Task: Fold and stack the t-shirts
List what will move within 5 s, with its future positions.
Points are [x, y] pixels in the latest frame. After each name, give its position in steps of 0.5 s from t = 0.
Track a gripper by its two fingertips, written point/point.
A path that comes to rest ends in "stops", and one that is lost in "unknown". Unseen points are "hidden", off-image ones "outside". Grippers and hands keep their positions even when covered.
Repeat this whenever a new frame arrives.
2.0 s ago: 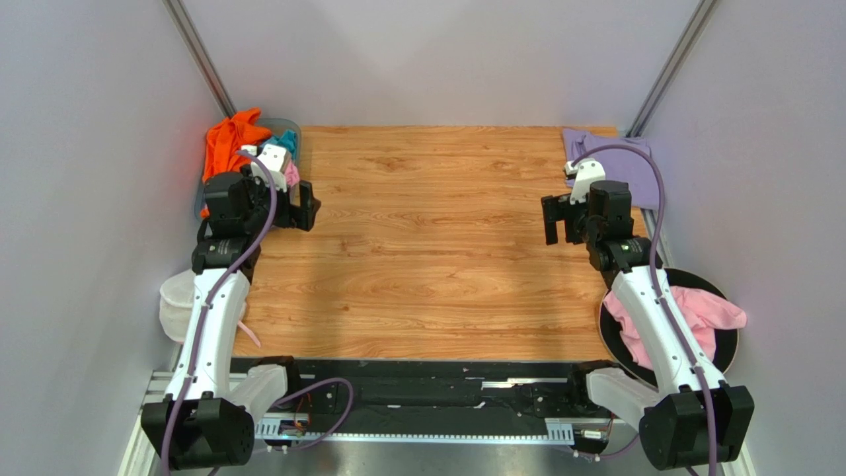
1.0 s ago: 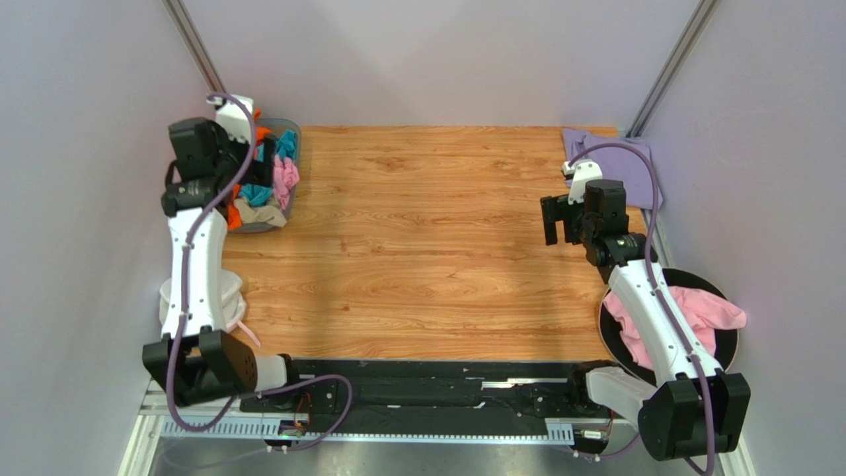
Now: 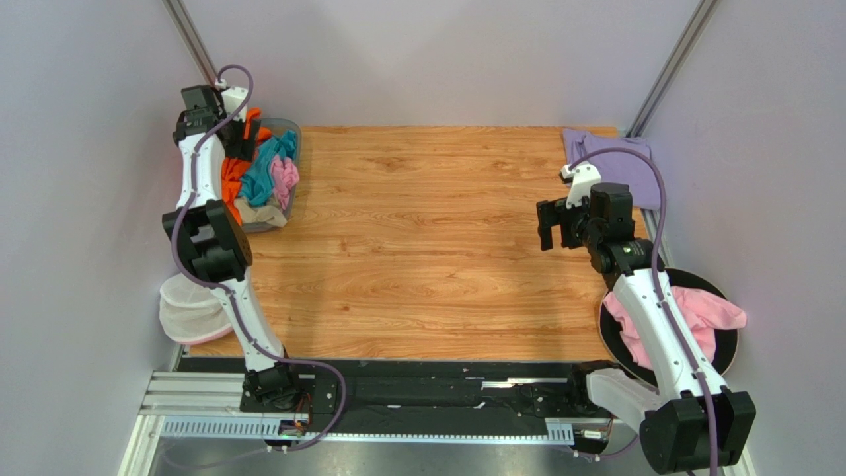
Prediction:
robot's left gripper: [222, 148]/[252, 155] [224, 159]/[249, 165] [222, 165]/[234, 167] [232, 170]/[242, 172] [236, 161]/[238, 161] [226, 160]/[237, 161] [218, 167]/[240, 170] [223, 177]/[242, 179] [235, 181]/[235, 181] [223, 129]/[223, 129] [230, 147]/[230, 147]

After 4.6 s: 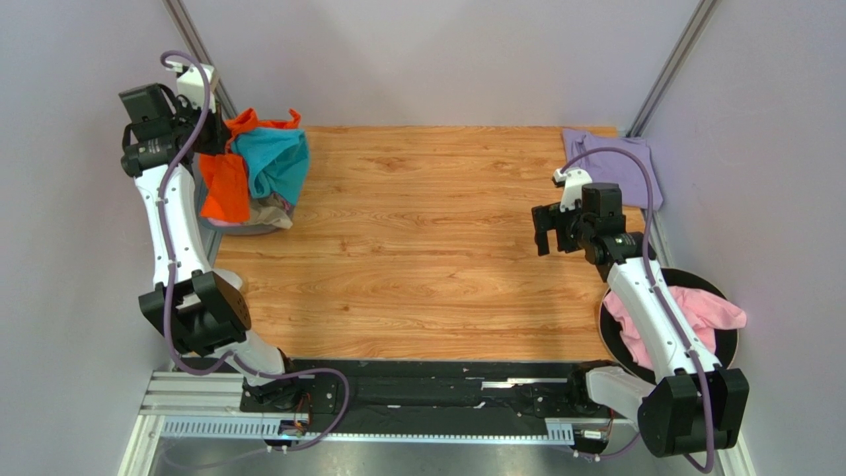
orange t-shirt: [235, 167] [237, 175] [238, 184] [238, 184] [238, 184] [238, 184] [237, 183] [237, 182] [234, 179] [243, 161] [281, 144]
teal t-shirt: [275, 163] [272, 171] [270, 178] [270, 178] [270, 178] [270, 178] [269, 178] [268, 177] [272, 178] [272, 182] [264, 189]
beige t-shirt: [264, 213] [264, 213] [264, 213] [264, 213] [264, 213] [264, 213] [264, 213] [264, 213] [264, 213] [257, 203] [241, 184]
robot's left gripper: [231, 132]/[231, 132] [221, 147]/[221, 147] [220, 160]/[253, 164] [259, 183]/[289, 191] [250, 190]/[282, 200] [219, 167]/[254, 177] [207, 156]/[241, 161] [220, 153]/[225, 153] [229, 141]/[229, 141] [220, 94]/[220, 94] [245, 47]/[245, 47]

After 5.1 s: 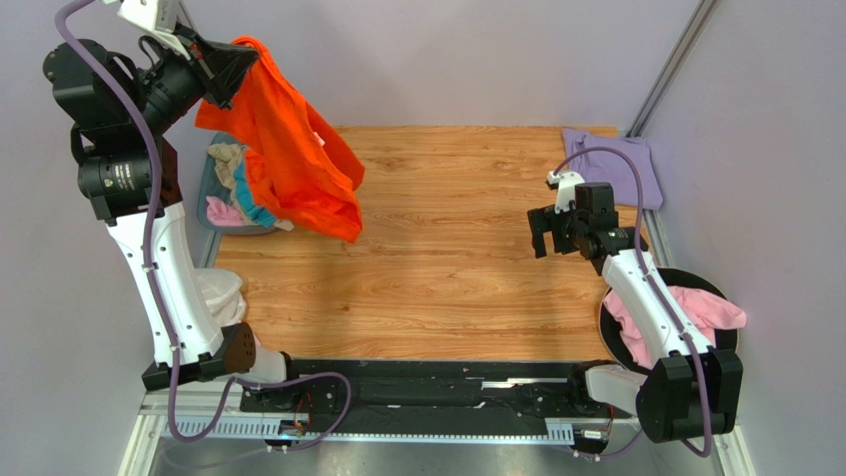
orange t-shirt: [291, 149] [337, 198] [375, 242] [384, 241] [397, 244] [411, 239] [422, 234] stops
robot's left gripper: [254, 49]/[254, 49] [327, 101]/[327, 101] [418, 183]/[418, 183] [446, 180]/[446, 180] [468, 195]/[468, 195] [486, 154]/[486, 154] [441, 175]/[460, 201] [385, 240]/[399, 269] [379, 256]/[392, 283] [379, 262]/[391, 287] [379, 265]/[390, 289]
robot's right gripper: [533, 244]/[571, 233] [534, 245]/[571, 234] [534, 246]/[571, 235] [535, 246]/[572, 236] [534, 248]/[571, 237] [534, 249]/[570, 238] [533, 250]/[569, 240] [514, 252]/[548, 237] [508, 226]/[533, 211] [497, 205]/[520, 188] [486, 195]/[506, 180]

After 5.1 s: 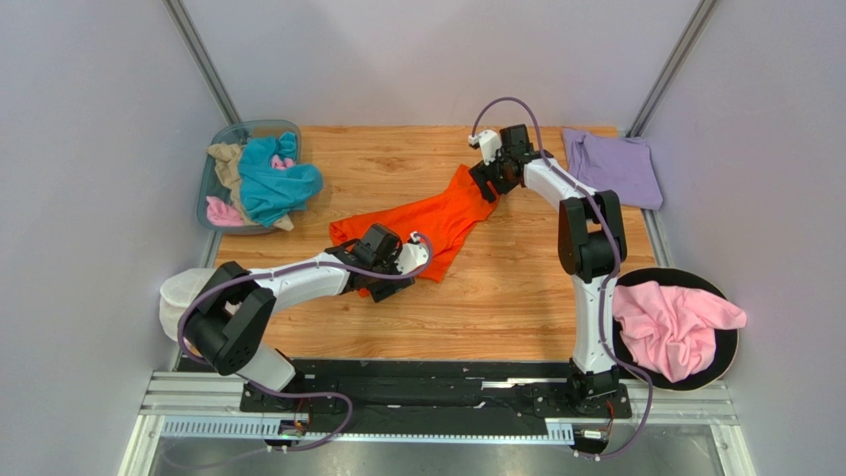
orange t-shirt: [420, 233] [422, 230] [426, 229] [442, 225] [436, 226] [416, 232] stops
robot's left gripper: [378, 267]/[389, 291] [379, 267]/[389, 288] [381, 281]/[381, 281] [390, 228]/[390, 228] [380, 198]/[380, 198] [381, 174]/[381, 174] [376, 171]/[376, 171] stops
robot's right gripper: [485, 197]/[504, 182] [489, 200]/[499, 192] [498, 200]/[498, 200] [509, 178]/[509, 178] [510, 194]/[519, 188] [481, 237]/[493, 224] [479, 240]/[492, 225] [479, 232]/[491, 217] [478, 223]/[491, 207] [475, 217]/[487, 201] [472, 219]/[485, 203]

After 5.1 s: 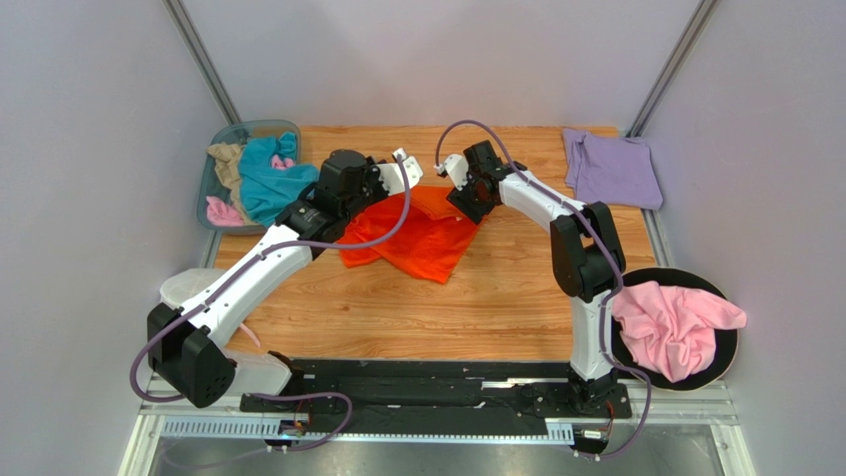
orange t-shirt: [411, 231] [405, 233] [404, 233] [403, 234] [402, 235] [403, 233] [402, 234] [404, 230] [405, 229] [410, 217] [454, 187]
robot's left gripper: [371, 174]/[371, 174] [365, 170]/[365, 170] [366, 173]/[366, 173] [366, 173]/[366, 173] [366, 174]/[366, 174] [366, 179]/[366, 179] [365, 175]/[365, 175] [368, 167]/[368, 167] [367, 167]/[367, 167] [347, 161]/[347, 161] [323, 103]/[323, 103]
robot's right gripper: [472, 218]/[485, 203] [471, 219]/[482, 204] [466, 212]/[478, 198] [453, 218]/[463, 206] [454, 206]/[454, 206] [459, 191]/[464, 186] [452, 213]/[463, 200] [445, 226]/[456, 212] [438, 205]/[442, 200] [458, 185]/[458, 185] [532, 94]/[532, 94]

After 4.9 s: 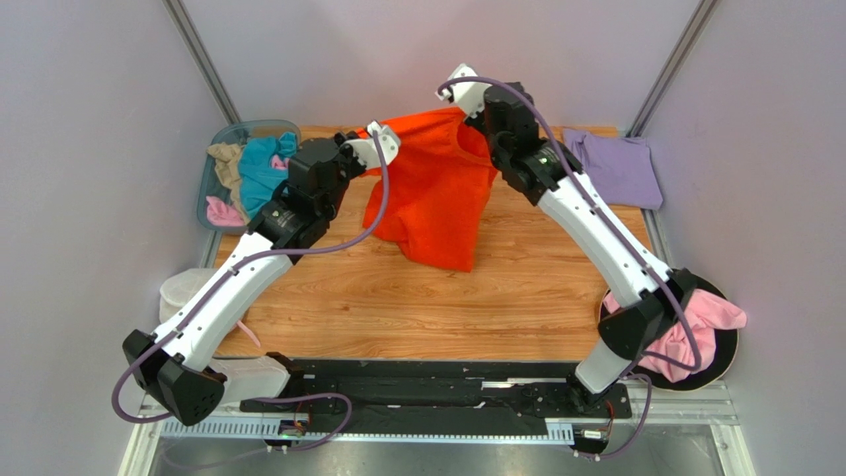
orange t-shirt: [432, 185] [517, 192] [546, 220] [529, 221] [517, 231] [510, 232] [508, 229] [483, 206] [433, 171] [427, 199] [454, 211]
robot's left gripper: [332, 138]/[332, 138] [234, 64]/[234, 64] [309, 140]/[309, 140] [343, 165]/[343, 165] [420, 150]/[437, 187] [472, 181]/[479, 216] [484, 189]/[484, 189] [417, 158]/[417, 158] [365, 93]/[365, 93] [319, 118]/[319, 118] [359, 97]/[359, 97]
robot's right gripper: [512, 107]/[512, 107] [602, 92]/[603, 92] [585, 115]/[585, 115] [603, 105]/[604, 104] [569, 131]/[569, 130] [550, 121]/[550, 120] [549, 122]/[549, 122] [549, 122]/[549, 121] [544, 77]/[544, 76] [542, 91]/[542, 91] [556, 91]/[557, 91]

